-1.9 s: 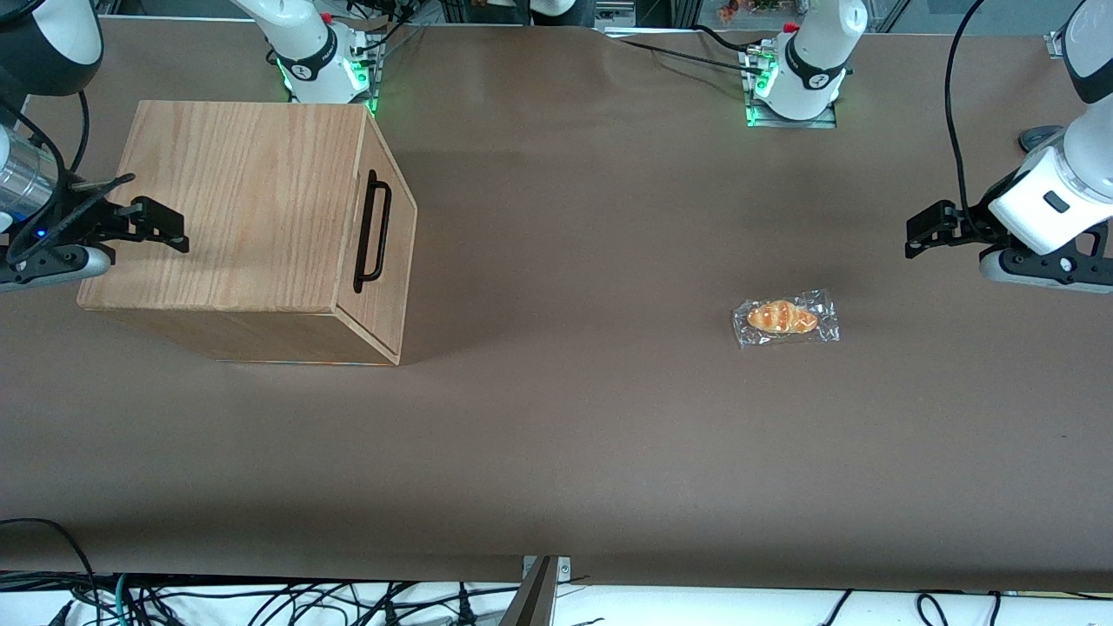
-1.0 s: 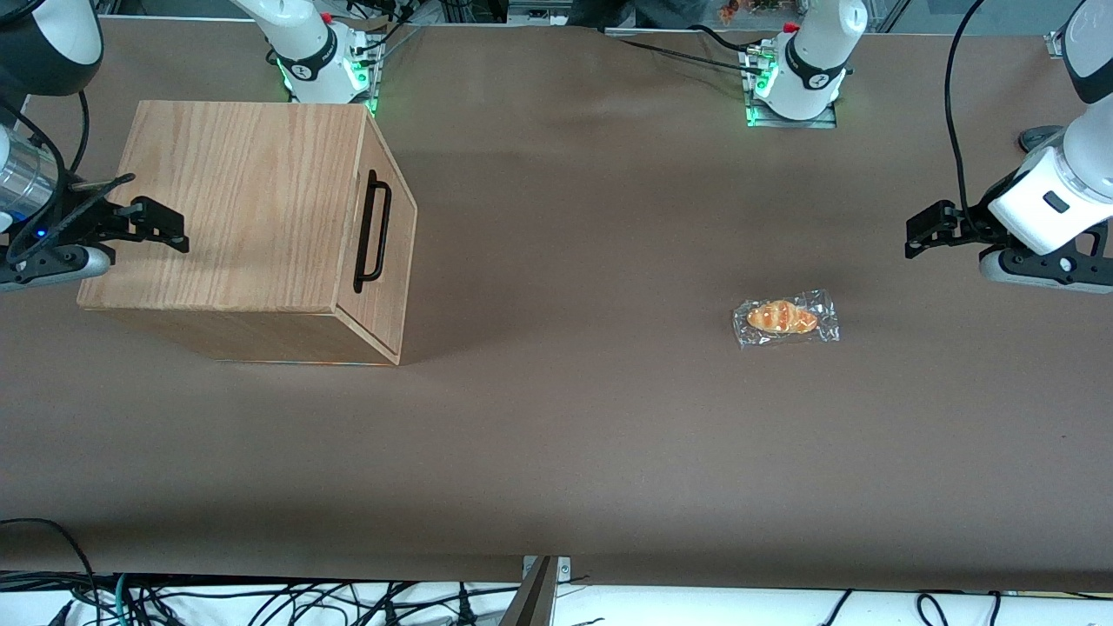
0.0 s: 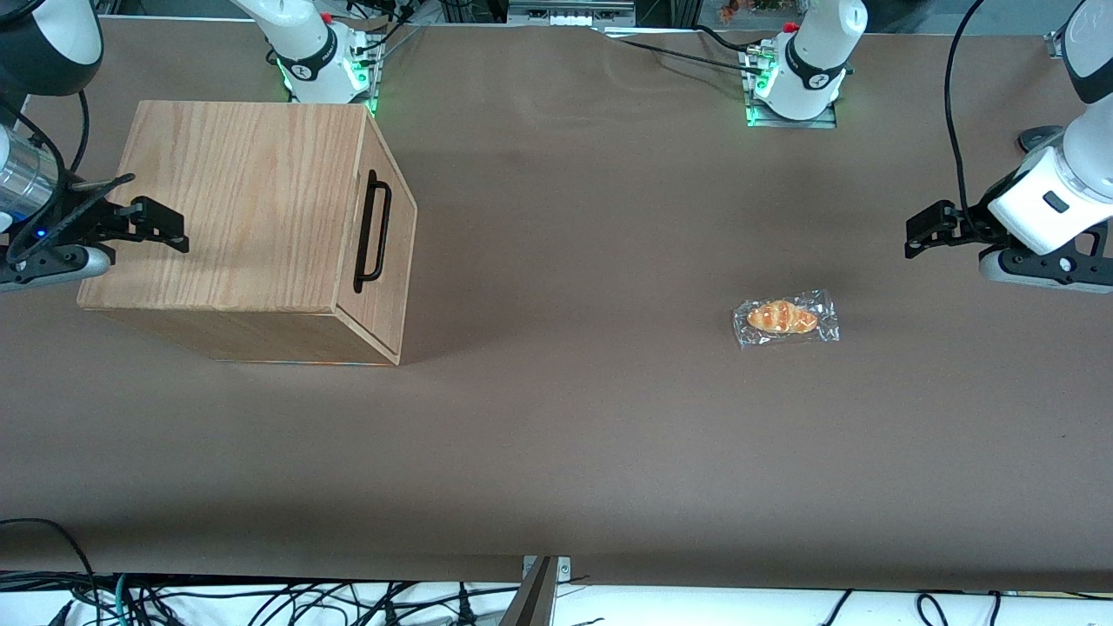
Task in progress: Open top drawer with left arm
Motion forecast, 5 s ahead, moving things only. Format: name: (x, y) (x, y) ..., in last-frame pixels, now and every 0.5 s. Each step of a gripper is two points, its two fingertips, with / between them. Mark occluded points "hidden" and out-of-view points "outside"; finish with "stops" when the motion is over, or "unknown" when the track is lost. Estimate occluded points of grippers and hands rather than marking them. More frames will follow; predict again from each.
gripper: (910, 251)/(979, 259) (910, 251)/(979, 259) (884, 251)/(949, 262) (759, 224)/(818, 241) (593, 194)/(652, 203) (498, 194)/(555, 196) (439, 189)/(496, 193) (404, 185)/(459, 193) (383, 184)/(437, 192) (371, 185)/(424, 189) (372, 189)/(424, 192)

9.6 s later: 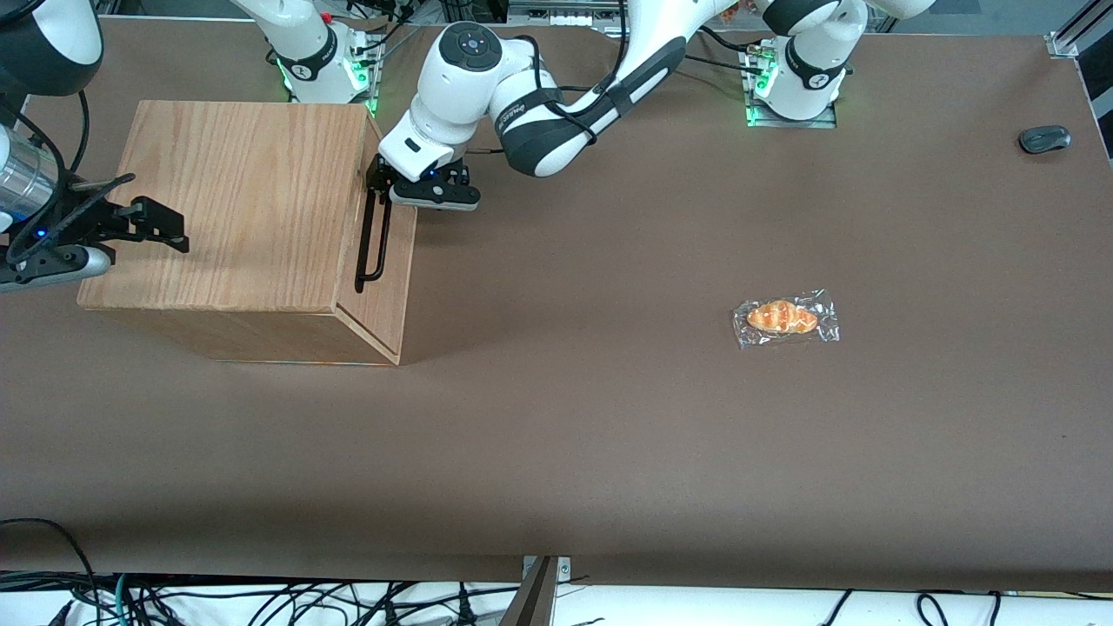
wooden top drawer with black handle: (270, 223) (275, 223) (281, 223) (286, 223) (291, 223) (297, 224) (302, 224) (308, 224) (313, 224) (316, 224) (324, 229)
gripper: (382, 200)/(434, 205) (384, 201)/(436, 206) (393, 205)/(445, 209) (400, 207)/(452, 212) (405, 208)/(457, 213) (413, 208)/(465, 214) (418, 208)/(470, 215) (424, 208)/(476, 215) (428, 207)/(480, 214) (432, 207)/(484, 214) (443, 214)/(495, 222)

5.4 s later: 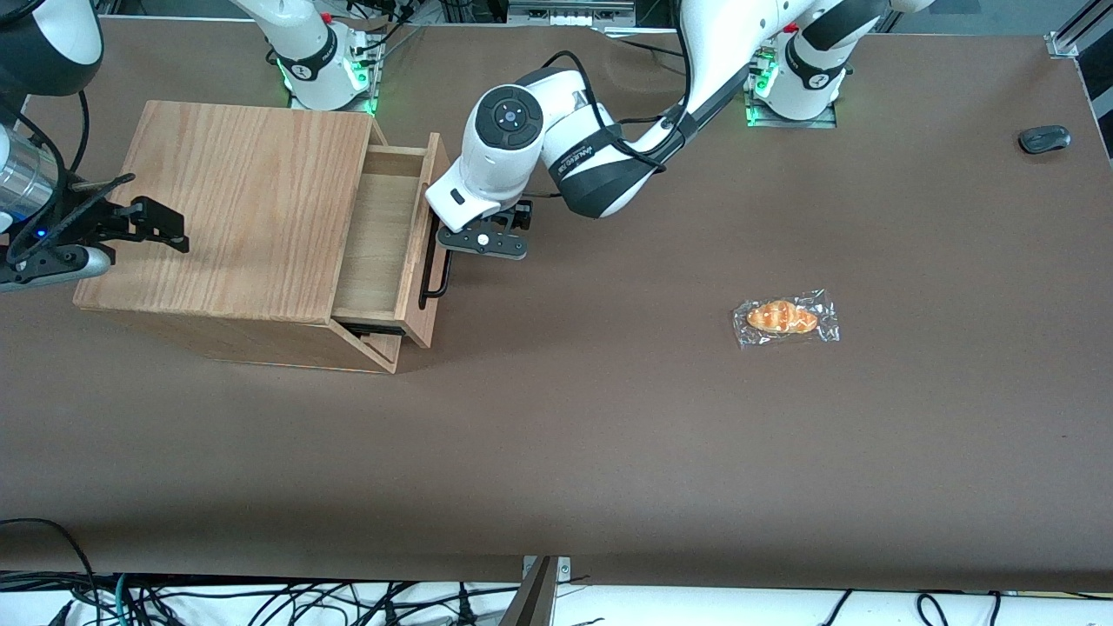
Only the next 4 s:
gripper: (451, 219)/(503, 227) (451, 217)/(504, 225) (447, 200)/(502, 207) (467, 227)/(524, 228) (597, 281)/(654, 274) (730, 326)/(785, 320) (825, 336)/(880, 340) (925, 287)/(987, 299) (941, 196)/(1013, 213)

